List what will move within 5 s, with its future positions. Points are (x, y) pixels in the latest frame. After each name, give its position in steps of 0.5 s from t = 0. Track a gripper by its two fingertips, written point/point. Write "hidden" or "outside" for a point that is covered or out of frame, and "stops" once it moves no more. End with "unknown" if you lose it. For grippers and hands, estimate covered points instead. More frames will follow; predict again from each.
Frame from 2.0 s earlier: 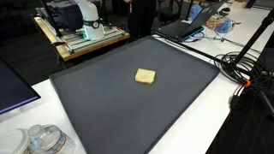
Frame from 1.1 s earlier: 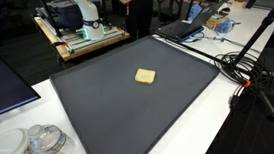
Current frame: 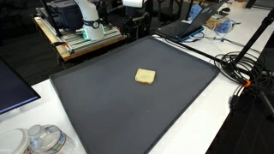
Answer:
gripper: (127, 41)/(141, 35) (129, 45)/(142, 39) (131, 57)/(144, 52) (131, 63)/(143, 59) (132, 69)/(144, 64) (133, 73)/(145, 69) (134, 76)/(145, 71) (139, 76)/(144, 73) (142, 75)/(143, 74) (144, 73)/(145, 73) (145, 72)/(146, 71)

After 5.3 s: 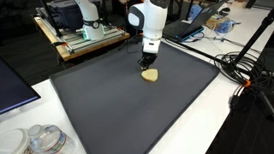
slice of bread: (149, 75) (148, 71) (147, 69) (148, 69) (149, 70) (148, 71) (147, 73) stops
gripper: (145, 71)/(146, 70) (144, 67)/(145, 66) (141, 65)/(142, 65) (145, 66)/(145, 65) (142, 69)/(142, 67) (142, 70)/(143, 64) (142, 65)/(145, 57) (142, 64)/(147, 56) (143, 63)/(147, 55) (143, 63)/(147, 55) (139, 63)/(144, 57)

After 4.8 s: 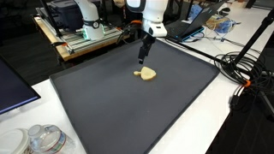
gripper: (141, 63)/(146, 56) (143, 58)/(147, 54) (148, 52)/(152, 50) (155, 50)/(160, 49) (158, 56)/(165, 56) (159, 61)/(165, 61) (165, 58)/(170, 57) (161, 52)/(166, 51) (149, 48)/(155, 46) (136, 47)/(143, 44) (131, 50)/(139, 45)

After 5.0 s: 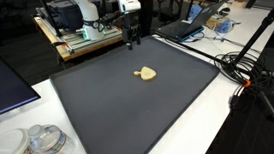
gripper: (131, 50)/(139, 45) (129, 50)/(137, 44) (119, 47)/(127, 37) (103, 50)/(113, 38) (108, 63)/(117, 49) (118, 71)/(128, 56) (124, 74)/(135, 62) (138, 71)/(149, 60) (153, 67)/(163, 59) (161, 66)/(170, 59) (157, 64)/(166, 59)

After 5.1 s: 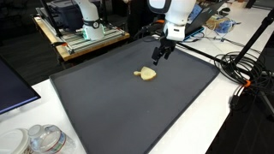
gripper: (155, 64)/(165, 59) (145, 65)/(157, 61) (143, 64)/(156, 60) (142, 66)/(155, 64) (139, 69)/(152, 68) (138, 71)/(151, 70) (141, 72)/(151, 72) (146, 73)/(150, 72) stops

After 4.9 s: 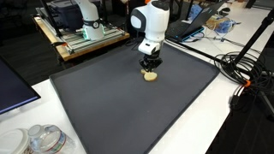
gripper: (148, 73)/(149, 73) (148, 73)/(149, 73) (147, 73)/(150, 73) (142, 72)/(152, 71) (140, 66)/(152, 64) (137, 61)/(149, 61) (139, 53)/(149, 55) (150, 51)/(156, 53) (158, 55)/(162, 57) (161, 60)/(164, 61) (161, 59)/(165, 60)

